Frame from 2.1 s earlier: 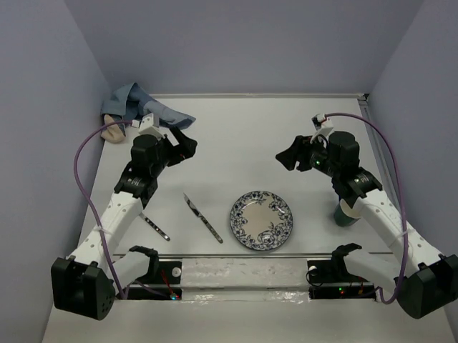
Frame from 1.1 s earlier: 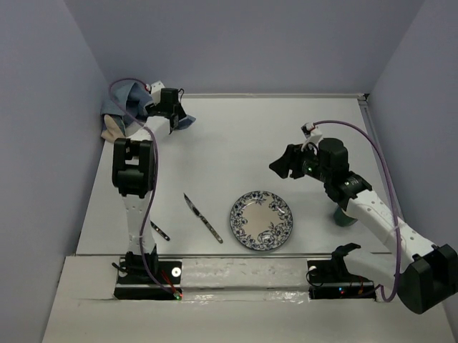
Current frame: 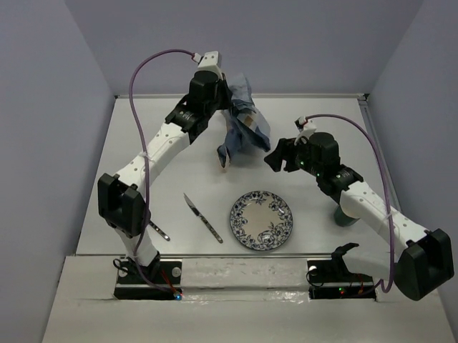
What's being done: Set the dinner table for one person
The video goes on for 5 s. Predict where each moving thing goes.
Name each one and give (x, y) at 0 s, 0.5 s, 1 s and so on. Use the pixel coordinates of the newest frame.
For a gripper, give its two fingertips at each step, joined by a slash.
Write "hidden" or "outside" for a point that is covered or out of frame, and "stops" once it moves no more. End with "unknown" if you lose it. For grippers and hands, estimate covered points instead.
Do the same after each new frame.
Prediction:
blue and beige striped placemat: (243, 125) (237, 125) (235, 130) (235, 136) stops
robot's left gripper: (231, 93)/(231, 93) (243, 60)/(244, 60) (227, 81)/(250, 81) (171, 94)/(193, 91) (193, 186)/(208, 177) (201, 184)/(212, 173) (206, 185)/(214, 175) (208, 182)/(214, 175) stops
robot's right gripper: (264, 158)/(278, 155) (259, 150)/(275, 146) (261, 152)/(273, 150) (268, 148)/(274, 147) (269, 149)/(276, 149) (267, 152)/(274, 151) (266, 152)/(273, 151) (264, 156)/(272, 155) (256, 151)/(268, 147) (254, 147)/(263, 141) (252, 148)/(260, 141)

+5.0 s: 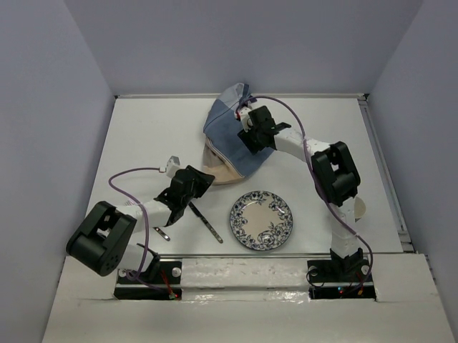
blue and beige striped placemat: (235, 136) (235, 136) (234, 136) (235, 134) (235, 140) (233, 146) (234, 127) (243, 105) (235, 141) (240, 148) (241, 149)
robot's left gripper: (210, 180)/(213, 175) (212, 179)/(212, 179) (212, 179)/(212, 179) (207, 170)/(207, 170) (171, 113)/(171, 113) (156, 99)/(156, 99) (161, 70)/(161, 70) (173, 122)/(173, 122) (179, 173)/(179, 173) (175, 180)/(175, 180) (168, 187)/(177, 176)
robot's right gripper: (252, 148)/(260, 141) (253, 144)/(261, 137) (257, 138)/(259, 136) (261, 131)/(261, 131) (305, 89)/(305, 89) (322, 90)/(322, 90) (317, 66)/(317, 66) (310, 111)/(310, 111) (300, 167)/(300, 167) (311, 178)/(311, 178) (307, 175)/(316, 180)

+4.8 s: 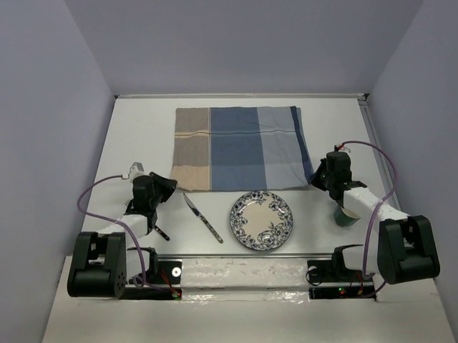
blue floral plate: (261, 220) (261, 220) (261, 220) (258, 216) (254, 202) (240, 162) (232, 146) stops
robot's left gripper: (172, 183)/(175, 180) (164, 171)/(175, 161) (175, 146)/(194, 150) (182, 159)/(202, 167) (173, 160)/(195, 165) (171, 160)/(194, 165) (173, 161)/(195, 165) (173, 161)/(195, 166) (177, 164)/(199, 172) (176, 167)/(198, 176) (174, 167)/(196, 176)
robot's right gripper: (312, 178)/(313, 178) (296, 176)/(308, 180) (282, 207)/(293, 212) (279, 217)/(279, 217) (279, 200)/(279, 200) (259, 148)/(259, 148) (253, 147)/(254, 147) (261, 138)/(273, 142) (329, 176)/(339, 183) (337, 193)/(347, 201) (337, 197)/(341, 199)

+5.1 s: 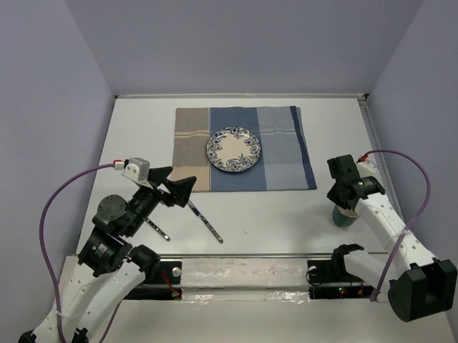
dark green mug: (347, 210) (345, 202) (307, 120) (285, 106) stops
dark-handled knife: (203, 218) (203, 218) (203, 218) (203, 218) (203, 218) (203, 218) (203, 218) (200, 218) (195, 219) (195, 219) (191, 221)
robot's left gripper: (173, 167)/(195, 176) (172, 167)/(195, 176) (173, 167)/(196, 175) (172, 166)/(195, 173) (171, 165)/(194, 171) (163, 163)/(188, 167) (149, 161)/(174, 161) stops
robot's right gripper: (336, 198)/(340, 200) (339, 192)/(339, 192) (305, 113)/(305, 113) (280, 100)/(280, 100) (277, 105)/(279, 105) (268, 96)/(285, 94) (205, 189)/(219, 178) (207, 229)/(215, 222) (206, 226)/(206, 226) (203, 213)/(210, 208) (203, 231)/(204, 231)

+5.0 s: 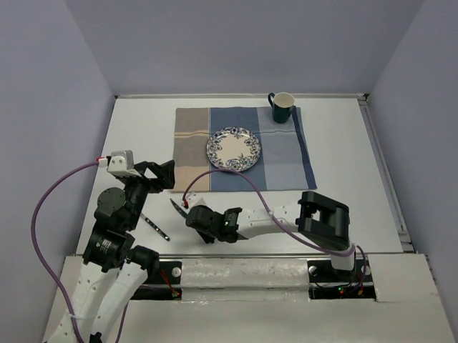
dark-handled knife: (191, 221) (208, 204) (250, 163) (270, 145) stops
robot's left gripper: (147, 161)/(173, 160) (147, 161)/(173, 160) (149, 161)/(174, 161) (149, 161)/(174, 161) (149, 161)/(174, 161) (148, 161)/(173, 160) (148, 160)/(173, 159) (106, 146)/(134, 143) (112, 150)/(139, 146) stops
robot's right gripper: (203, 231)/(204, 231) (221, 202)/(221, 202) (266, 155)/(266, 155) (272, 155)/(272, 155) (273, 156)/(273, 156) (270, 156)/(277, 156) (204, 180)/(212, 175) (154, 238)/(160, 228) (153, 235)/(156, 230) (152, 233)/(158, 224) (157, 235)/(159, 233)

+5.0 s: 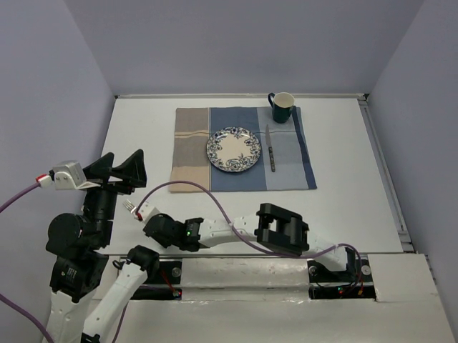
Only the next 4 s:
dark-handled fork: (145, 221) (156, 207) (181, 140) (188, 146) (193, 148) stops
robot's left gripper: (113, 151)/(141, 148) (120, 151)/(147, 149) (142, 166)/(168, 164) (142, 164)/(167, 163) (143, 164)/(168, 163) (143, 164)/(168, 163) (141, 164)/(167, 162) (150, 163)/(175, 164) (149, 154)/(174, 159)
robot's right gripper: (157, 235)/(159, 233) (169, 213)/(169, 213) (187, 158)/(187, 158) (191, 162)/(191, 162) (196, 162)/(196, 162) (192, 163)/(199, 163) (185, 152)/(205, 151) (244, 167)/(264, 158) (309, 171)/(326, 165)

